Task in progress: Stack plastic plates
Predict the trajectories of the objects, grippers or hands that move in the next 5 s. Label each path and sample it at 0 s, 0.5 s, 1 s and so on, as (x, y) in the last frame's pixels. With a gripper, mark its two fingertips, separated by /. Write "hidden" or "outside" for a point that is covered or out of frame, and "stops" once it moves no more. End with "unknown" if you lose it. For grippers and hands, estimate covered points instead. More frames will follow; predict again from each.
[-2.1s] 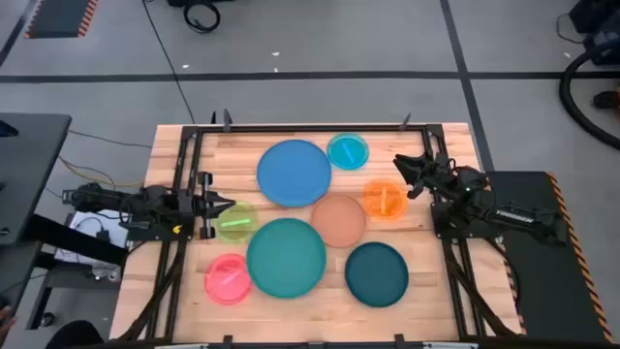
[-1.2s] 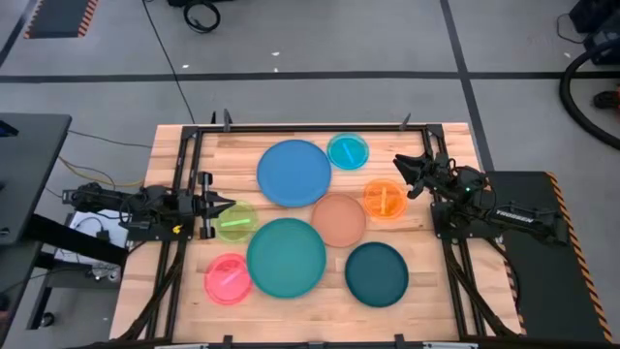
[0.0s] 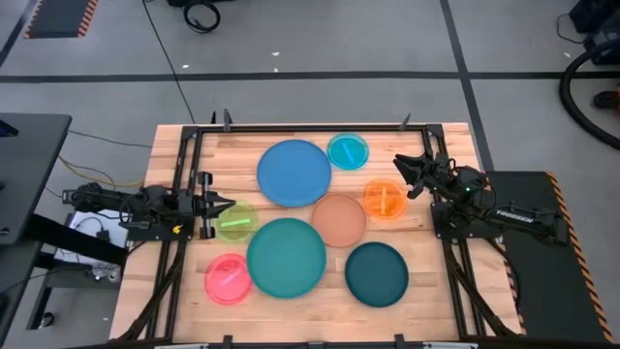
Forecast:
robot's left gripper: (236, 201)/(236, 202) (236, 201)/(236, 202) (233, 199)/(233, 200) (232, 198)/(232, 199) (246, 189)/(246, 191) (264, 200)/(266, 206) (280, 236)/(281, 245) (281, 256)/(281, 271) (286, 267)/(286, 281) (277, 295)/(275, 309) (274, 291)/(272, 305)
robot's right gripper: (394, 159)/(396, 155) (394, 159)/(396, 155) (395, 159)/(396, 154) (390, 161)/(392, 158) (375, 183)/(377, 178) (370, 186)/(372, 180) (356, 193)/(359, 183) (345, 203)/(348, 191) (343, 200)/(346, 187) stops

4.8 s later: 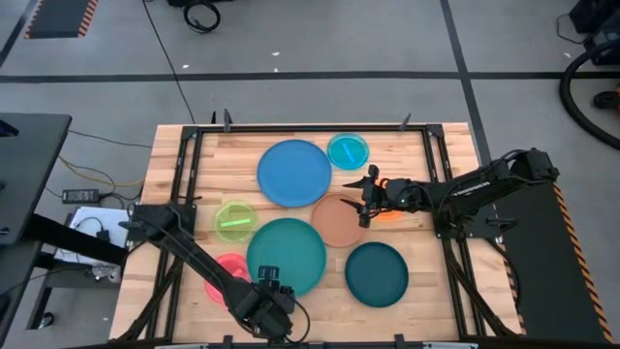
large teal plate: (286, 258) (286, 258) (286, 258) (284, 253) (287, 227) (291, 200) (294, 174) (294, 169) stops
robot's left gripper: (276, 293)/(275, 307) (274, 289)/(271, 303) (273, 287)/(271, 295) (271, 291)/(271, 292) (269, 275)/(269, 276) (274, 235)/(274, 236) (283, 203)/(283, 205) (281, 192)/(281, 193) (283, 192)/(282, 193) (285, 188)/(284, 196) (311, 221)/(309, 231)
robot's right gripper: (340, 199)/(343, 186) (340, 200)/(343, 187) (340, 201)/(342, 188) (340, 201)/(342, 189) (341, 201)/(343, 188) (342, 201)/(344, 188) (351, 203)/(355, 191) (354, 214)/(357, 202) (355, 220)/(359, 208) stops

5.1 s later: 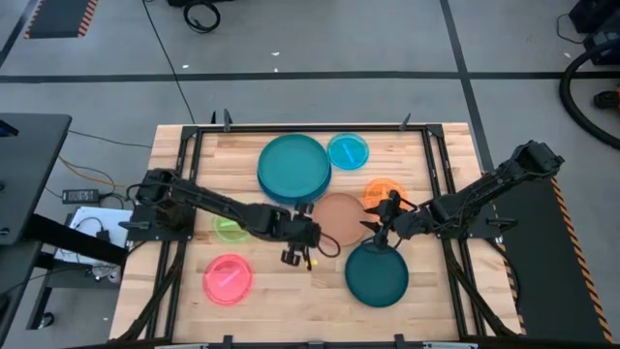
robot's left gripper: (313, 228)/(311, 238) (327, 246)/(324, 256) (349, 251)/(344, 259) (345, 252)/(340, 261) (335, 253)/(328, 260) (344, 264)/(336, 270) (346, 278)/(338, 283) (354, 280)/(347, 285) (353, 277)/(345, 281) stops
robot's right gripper: (361, 222)/(365, 212) (367, 209)/(371, 199) (377, 189)/(381, 181) (375, 188)/(379, 181) (374, 186)/(379, 179) (374, 187)/(379, 180) (378, 180)/(383, 173) stops

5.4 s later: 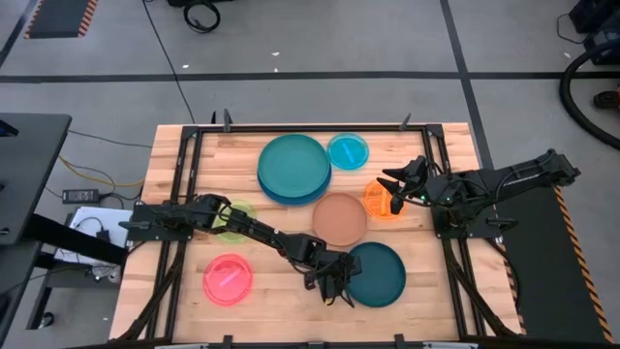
robot's left gripper: (350, 281)/(342, 283) (350, 281)/(342, 284) (350, 279)/(344, 282) (347, 280)/(346, 280) (346, 280)/(345, 280) (346, 280)/(345, 280) (346, 278)/(345, 278) (344, 277)/(343, 278) (349, 271)/(341, 277) (334, 244)/(329, 252) (324, 236)/(320, 243)
robot's right gripper: (377, 178)/(382, 171) (377, 178)/(382, 171) (377, 178)/(382, 171) (377, 178)/(382, 171) (377, 178)/(382, 171) (377, 178)/(382, 171) (377, 178)/(382, 171) (377, 175)/(382, 167) (376, 171)/(381, 163) (375, 161)/(380, 153) (374, 160)/(379, 152)

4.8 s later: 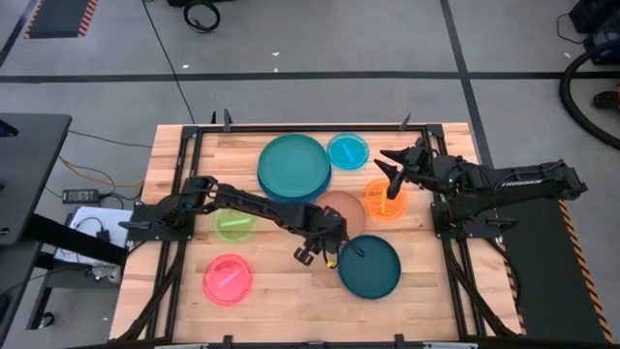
salmon pink plate: (338, 217) (338, 217) (338, 217) (338, 217) (338, 218) (332, 222) (319, 230) stops
robot's left gripper: (328, 237)/(323, 245) (318, 235)/(313, 242) (320, 227)/(316, 235) (321, 226)/(316, 234) (324, 227)/(320, 235) (313, 231)/(308, 238) (299, 250)/(294, 258) (325, 255)/(320, 263) (339, 256)/(334, 264) (346, 265)/(340, 272) (343, 271)/(336, 278)
robot's right gripper: (374, 160)/(379, 152) (374, 160)/(379, 152) (371, 163)/(376, 155) (368, 167)/(373, 159) (368, 170)/(372, 163) (368, 171)/(372, 163) (368, 171)/(372, 163) (368, 170)/(372, 162) (368, 169)/(372, 162) (365, 171)/(370, 164) (365, 185)/(369, 178)

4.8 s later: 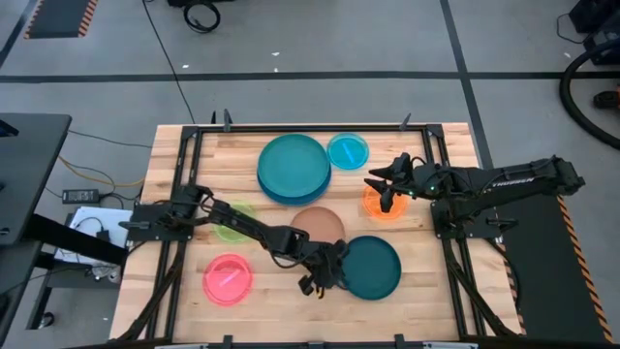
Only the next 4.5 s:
salmon pink plate: (317, 234) (317, 234) (318, 230) (320, 227) (322, 227) (323, 215) (348, 240) (373, 266) stops
robot's left gripper: (345, 274)/(339, 281) (340, 265)/(334, 272) (326, 252)/(322, 260) (321, 252)/(318, 260) (316, 247)/(314, 254) (316, 242)/(316, 243) (339, 264)/(338, 264) (349, 283)/(349, 284) (352, 281)/(346, 287) (348, 276)/(340, 284)
robot's right gripper: (364, 179)/(369, 172) (367, 190)/(371, 183) (367, 190)/(371, 182) (367, 189)/(371, 181) (367, 188)/(371, 181) (367, 188)/(371, 181) (378, 186)/(381, 178) (384, 180)/(387, 172) stops

